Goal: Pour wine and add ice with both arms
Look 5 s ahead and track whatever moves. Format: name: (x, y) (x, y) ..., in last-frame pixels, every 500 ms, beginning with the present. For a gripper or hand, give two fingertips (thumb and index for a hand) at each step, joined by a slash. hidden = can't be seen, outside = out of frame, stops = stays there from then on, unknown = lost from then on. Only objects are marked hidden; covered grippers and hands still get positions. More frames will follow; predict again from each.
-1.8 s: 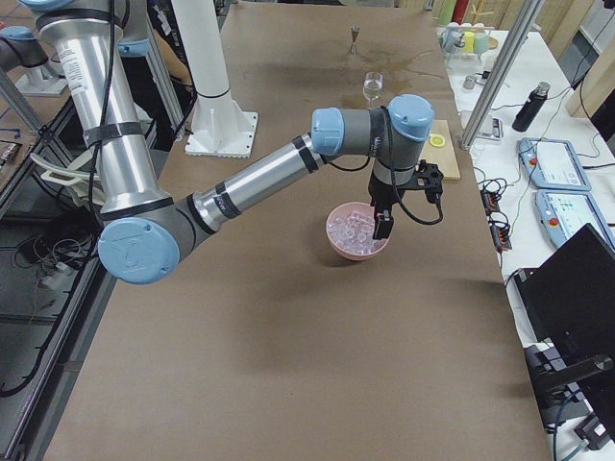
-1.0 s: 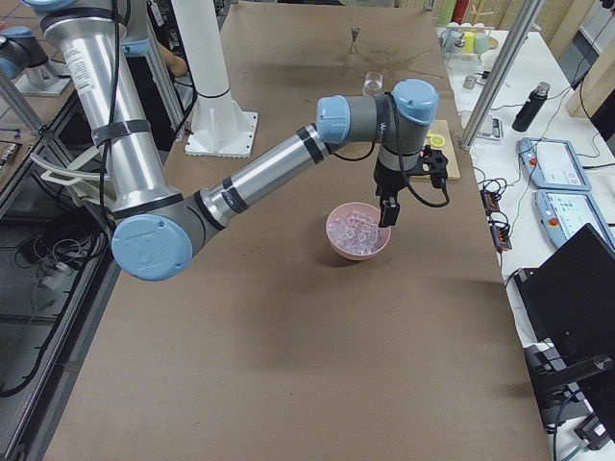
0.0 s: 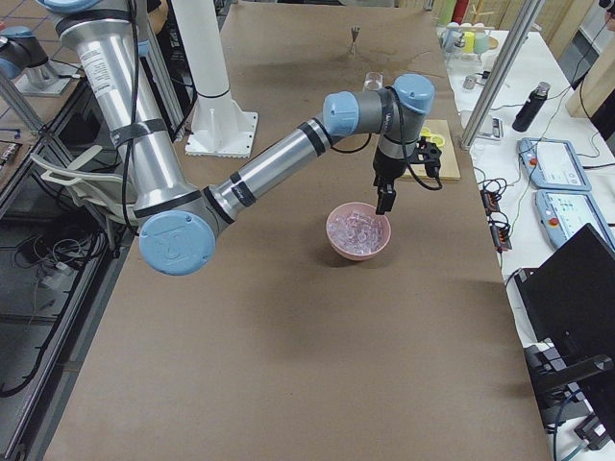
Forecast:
clear ice cube: (364, 244) (364, 244) (364, 244) (364, 244) (364, 244) (364, 244) (364, 244) (365, 242) (366, 238) (368, 233) (370, 230)
white spoon: hidden hidden hidden hidden (53, 129) (37, 155) (44, 173) (49, 185) stops
hand on the left: outside outside outside outside (54, 122)/(67, 131) (45, 148)/(53, 158) (53, 163)/(61, 171) (58, 173)/(66, 179) stops
robot's left gripper: outside outside outside (344, 3)/(347, 9) (345, 3)/(348, 9) (349, 5)/(351, 11) (352, 10)/(355, 17) (354, 17)/(356, 24) stops
robot's right gripper: (376, 187)/(379, 213) (372, 195)/(375, 219) (366, 208)/(368, 232) (366, 218)/(367, 239) (365, 229)/(365, 241) (361, 232)/(361, 244) (359, 234)/(359, 245) (359, 235)/(359, 242) (362, 228)/(362, 235) (364, 221)/(364, 228) (364, 222)/(365, 229)

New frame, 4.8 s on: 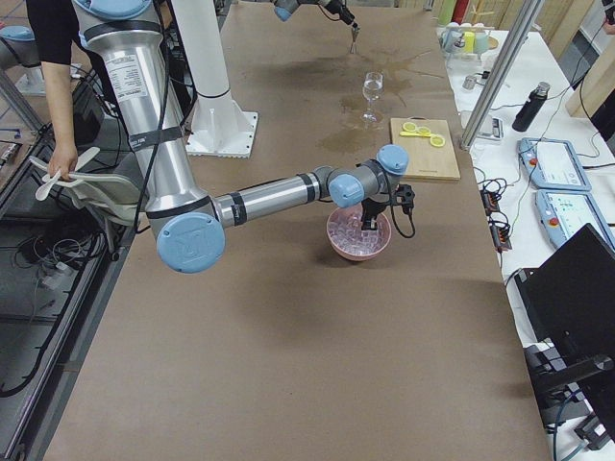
clear ice cube: (369, 230) (371, 229) (375, 226) (380, 219) (384, 210) (389, 200) (394, 191) (396, 183) (397, 176) (396, 168) (395, 162)
white spoon: (48, 185) (56, 189) (61, 191) (59, 192) (58, 192) stops
smartphone: hidden hidden hidden hidden (90, 63) (92, 67) (95, 72) (92, 75) stops
hand on the left: (58, 173)/(67, 180) (70, 172)/(70, 180) (78, 172)/(72, 181) stops
robot's left gripper: (353, 19)/(355, 27) (352, 19)/(355, 27) (351, 20)/(353, 27) (350, 22)/(353, 29) (351, 25)/(353, 32) (351, 27)/(353, 35) stops
robot's right gripper: (364, 222)/(364, 229) (365, 221)/(366, 228) (370, 219)/(371, 227) (376, 213)/(376, 221) (380, 204)/(381, 211) (384, 195)/(385, 202) (390, 184)/(391, 191) (393, 180)/(395, 187) (393, 166)/(394, 172) (393, 157)/(394, 164) (393, 156)/(394, 163)

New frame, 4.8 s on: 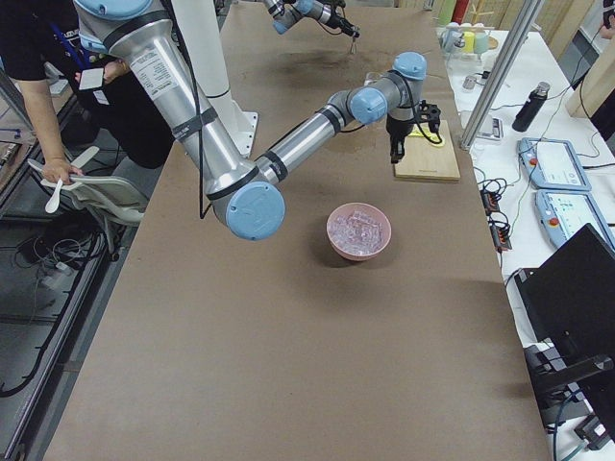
clear ice cube: (396, 163) (392, 160) (390, 155) (389, 150) (388, 144) (388, 138) (388, 132) (388, 126) (388, 120) (387, 114) (388, 113)
robot's left gripper: (354, 29)/(358, 36) (354, 31)/(357, 38) (354, 33)/(357, 39) (356, 35)/(359, 41) (356, 38)/(359, 44) (357, 39)/(360, 45) (358, 42)/(360, 45) (359, 42)/(360, 44) (360, 41)/(361, 43) (362, 36)/(363, 38) (366, 31)/(366, 33)
robot's right gripper: (393, 157)/(394, 163) (391, 155)/(391, 161) (387, 148)/(388, 154) (386, 143)/(386, 149) (386, 140)/(386, 146) (386, 133)/(386, 138) (385, 126)/(385, 131) (388, 122)/(387, 127) (388, 115)/(388, 121) (386, 108)/(386, 114) (388, 106)/(387, 111)

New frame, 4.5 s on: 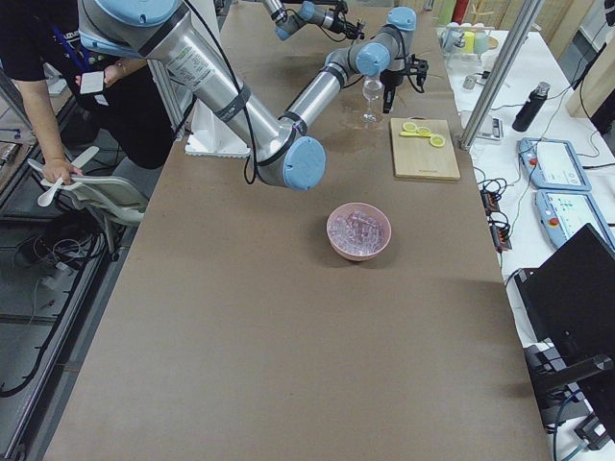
clear ice cube: (387, 113) (388, 113) (389, 112) (389, 110) (387, 108) (383, 103) (382, 101) (385, 102) (390, 109) (393, 113) (394, 113)
robot's left gripper: (363, 35)/(363, 37) (366, 30)/(367, 32) (367, 35)/(367, 38) (368, 42)/(368, 46) (369, 45)/(368, 49) (372, 48)/(371, 53) (371, 49)/(371, 53) (371, 50)/(370, 55) (373, 54)/(372, 59) (374, 59)/(374, 64) (375, 60)/(374, 65)
robot's right gripper: (386, 108)/(386, 113) (388, 106)/(388, 112) (389, 107)/(388, 113) (388, 106)/(388, 111) (387, 103)/(386, 108) (382, 97)/(381, 102) (380, 92)/(379, 97) (385, 98)/(385, 103) (391, 108)/(391, 113) stops

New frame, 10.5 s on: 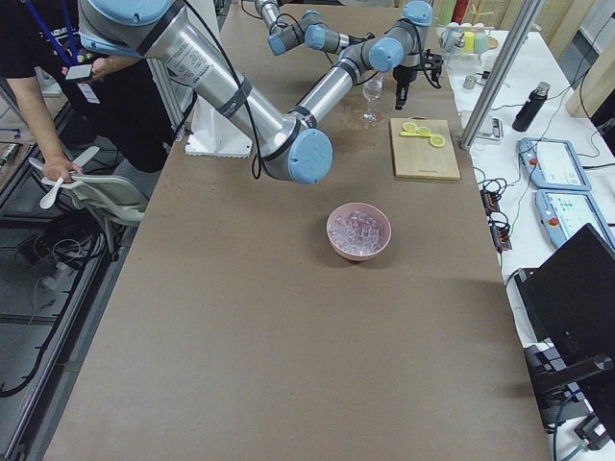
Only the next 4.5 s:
clear ice cube: (400, 109) (401, 109) (402, 110) (403, 111) (403, 112) (401, 113) (399, 113) (392, 102) (384, 91) (376, 79)
white spoon: (52, 193) (51, 191) hidden hidden hidden hidden hidden hidden hidden (120, 142)
hand on the left: (82, 171)/(70, 181) (82, 169)/(70, 180) outside outside outside outside outside outside outside (127, 121)/(132, 134)
robot's left gripper: (383, 53)/(381, 58) (383, 53)/(381, 58) (385, 52)/(383, 56) (385, 50)/(383, 55) (387, 48)/(386, 53) (391, 42)/(390, 47) (395, 30)/(393, 34) (394, 24)/(393, 28) (386, 15)/(385, 18) (378, 10)/(378, 13)
robot's right gripper: (398, 104)/(398, 109) (399, 104)/(399, 110) (401, 106)/(400, 111) (402, 106)/(402, 112) (403, 106)/(402, 112) (403, 108)/(402, 114) (398, 108)/(398, 113) (386, 92)/(386, 97) (383, 82)/(383, 88) (376, 73)/(376, 78)

